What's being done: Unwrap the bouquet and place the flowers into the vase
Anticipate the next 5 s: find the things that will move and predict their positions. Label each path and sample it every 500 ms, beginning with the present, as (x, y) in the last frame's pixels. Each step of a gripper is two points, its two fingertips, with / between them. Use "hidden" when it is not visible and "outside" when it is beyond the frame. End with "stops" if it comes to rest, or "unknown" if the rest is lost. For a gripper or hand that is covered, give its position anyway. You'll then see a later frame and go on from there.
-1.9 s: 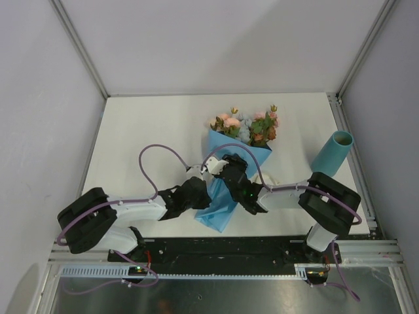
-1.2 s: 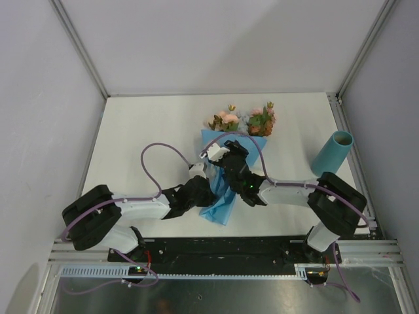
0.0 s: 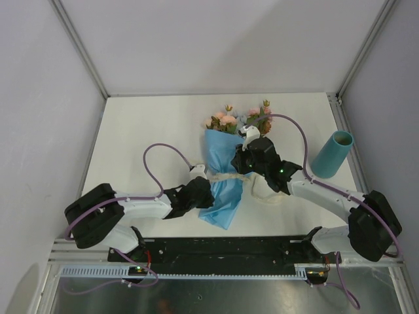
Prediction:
cream ribbon: (246, 184) (246, 185) (246, 185) (246, 185) (246, 185) (246, 185) (246, 185) (246, 185) (247, 182) (247, 172) (248, 164)
robot's right gripper: (232, 162)/(234, 161) (231, 174)/(237, 171) (235, 168)/(242, 170) (241, 170)/(248, 173) (240, 172)/(246, 175) (240, 171)/(247, 175) (241, 172)/(247, 176) (243, 174)/(246, 176) (248, 167)/(248, 167) (258, 144)/(258, 144) (273, 88)/(273, 88)

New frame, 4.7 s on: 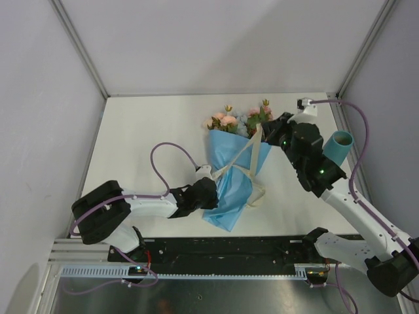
cream ribbon: (246, 166) (250, 161) (253, 157) (246, 165) (232, 183) (222, 170) (183, 140) (148, 142) hidden hidden (126, 141)
robot's left gripper: (218, 200)/(218, 200) (217, 199)/(217, 199) (214, 187)/(225, 189) (223, 164)/(237, 177) (238, 160)/(248, 181) (230, 147)/(230, 147) (125, 61)/(125, 61) (78, 74)/(78, 74) (24, 57)/(24, 57) (103, 84)/(103, 84) (101, 102)/(103, 102)
robot's right gripper: (264, 122)/(264, 122) (296, 44)/(296, 44) (285, 69)/(285, 69) (259, 131)/(259, 131) (239, 162)/(239, 162) (240, 164)/(245, 159) (252, 162)/(266, 157) (254, 163)/(268, 159) (251, 164)/(267, 161) stops

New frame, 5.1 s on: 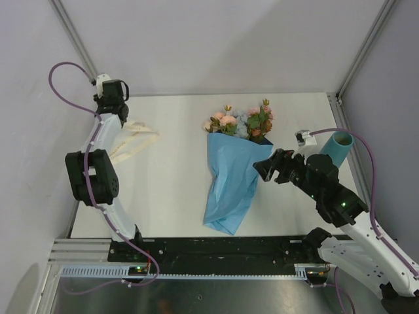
blue wrapping paper: (234, 176) (234, 176) (233, 176) (230, 179) (223, 183) (223, 182) (224, 179) (222, 179) (220, 179) (218, 176) (219, 166)
single pale peach rose: (214, 150) (214, 150) (214, 150) (214, 150) (214, 150) (214, 150) (214, 150) (214, 150) (214, 150) (215, 149) (218, 143)
robot's left gripper: (105, 113)/(110, 111) (108, 121)/(129, 111) (146, 151)/(168, 150) (141, 161)/(164, 160) (142, 162)/(165, 160) (145, 160)/(168, 159) (152, 159)/(174, 161) (165, 159)/(184, 163) (168, 162)/(186, 165) (169, 166)/(169, 166) (168, 151)/(168, 151)
robot's right gripper: (255, 164)/(270, 162) (257, 165)/(271, 170) (242, 172)/(256, 178) (211, 167)/(224, 168) (180, 170)/(196, 167) (171, 176)/(190, 169) (182, 168)/(202, 159) (205, 172)/(227, 169) (204, 170)/(226, 168) (218, 164)/(226, 164) (233, 144)/(233, 144)

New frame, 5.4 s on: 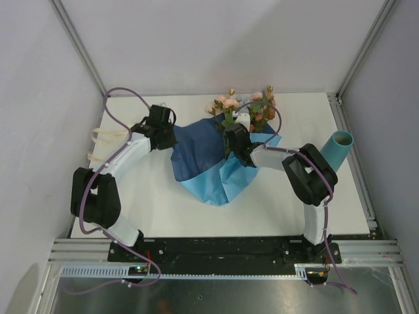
blue wrapping paper: (219, 158) (220, 162) (223, 166) (229, 169) (234, 176) (234, 176) (231, 178) (227, 181) (225, 185) stops
bunch of mixed flowers: (243, 123) (244, 124) (250, 132) stops
robot's left gripper: (172, 145)/(172, 145) (168, 150)/(168, 150) (169, 149)/(169, 149) (170, 149)/(170, 149) (171, 149)/(171, 149) (171, 147)/(174, 146) (158, 127)/(176, 123) (168, 170)/(182, 166) (165, 199)/(172, 194) (169, 202)/(172, 200) (158, 159)/(177, 154)
robot's right gripper: (238, 142)/(238, 142) (254, 154)/(254, 154) (279, 181)/(288, 183) (280, 166)/(295, 171) (263, 167)/(274, 169) (258, 197)/(267, 199) (216, 199)/(222, 197) (208, 225)/(215, 221) (214, 218)/(222, 215) (229, 190)/(237, 190) (248, 159)/(255, 163)

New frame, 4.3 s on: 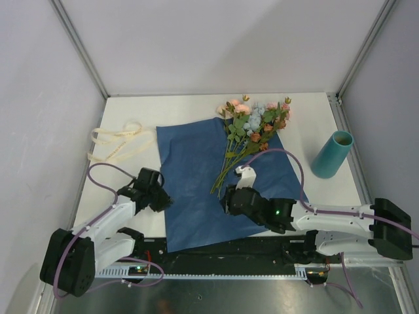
single pale peach rose: (225, 143) (225, 143) (225, 143) (225, 143) (225, 143) (225, 143) (222, 139) (216, 125) (227, 89) (308, 72) (379, 66)
robot's left gripper: (169, 204)/(172, 202) (163, 183)/(176, 174) (156, 164)/(176, 164) (156, 167)/(176, 168) stops
robot's right gripper: (221, 201)/(229, 199) (244, 171)/(251, 173) (244, 153)/(250, 156) (222, 140)/(228, 141) (222, 145)/(229, 145) (224, 149)/(228, 149) (225, 147)/(225, 147) (217, 129)/(217, 129) (223, 110)/(223, 110) (313, 82)/(313, 82) (379, 83)/(379, 83)

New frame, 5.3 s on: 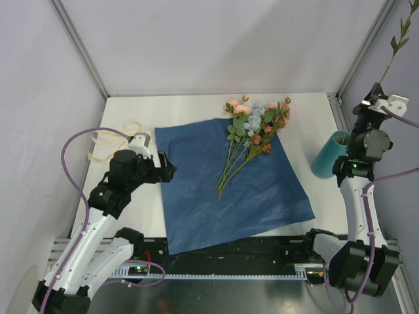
single pale peach rose: (389, 65) (377, 77) (354, 103) (349, 108) (348, 108) (344, 116) (339, 124) (338, 118) (339, 108) (354, 109) (349, 108)
robot's right gripper: (379, 83)/(379, 83) (364, 99)/(364, 99) (343, 110)/(350, 113) (347, 113)/(356, 117) (359, 95)/(378, 106) (352, 96)/(365, 102) (346, 108)/(346, 108) (346, 111)/(351, 113) (344, 108)/(355, 112) (316, 104)/(331, 109) (240, 138)/(251, 141)

